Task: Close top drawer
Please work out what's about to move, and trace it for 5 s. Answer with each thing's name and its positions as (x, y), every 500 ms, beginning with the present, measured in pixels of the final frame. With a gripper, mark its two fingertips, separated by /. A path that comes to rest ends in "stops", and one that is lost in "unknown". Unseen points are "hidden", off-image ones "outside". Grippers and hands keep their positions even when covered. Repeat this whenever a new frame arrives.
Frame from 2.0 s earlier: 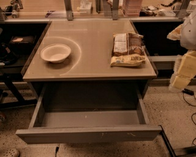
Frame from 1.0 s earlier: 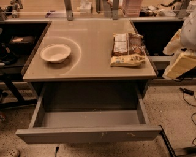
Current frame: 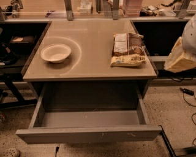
gray top drawer: (89, 113) (89, 113) (89, 113) (89, 113) (89, 113) (89, 113) (89, 113) (89, 113) (89, 113) (89, 111) (89, 105)
robot gripper with yellow fingers: (165, 64)/(165, 68) (168, 97)/(168, 101) (164, 115)/(165, 119) (159, 124)/(159, 128) (147, 133)/(147, 138) (136, 142)/(135, 147) (127, 140)/(127, 145) (128, 140)/(127, 145) (128, 140)/(128, 145) (129, 133)/(130, 156) (131, 121)/(132, 156)

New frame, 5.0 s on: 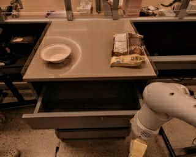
gray top drawer: (89, 105) (89, 105) (89, 105) (89, 105) (89, 105) (89, 104) (89, 104) (89, 102) (89, 99) (89, 97) (89, 97)
robot gripper with yellow fingers: (131, 121)/(132, 156) (129, 129)/(129, 149) (126, 137)/(126, 142) (125, 128)/(125, 133) (123, 119)/(123, 124) (123, 118)/(123, 123) (123, 118)/(123, 122) (124, 111)/(125, 134) (125, 106)/(125, 137) (124, 106)/(124, 132) (122, 114)/(122, 120)

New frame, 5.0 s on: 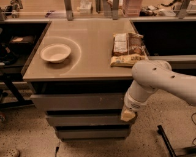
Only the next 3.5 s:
robot gripper with yellow fingers: (122, 114)/(122, 120) (120, 107)/(120, 112) (120, 104)/(120, 111) (120, 103)/(120, 113) (120, 102)/(120, 116) (121, 96)/(121, 123) (122, 96)/(122, 123) (130, 102)/(128, 135)

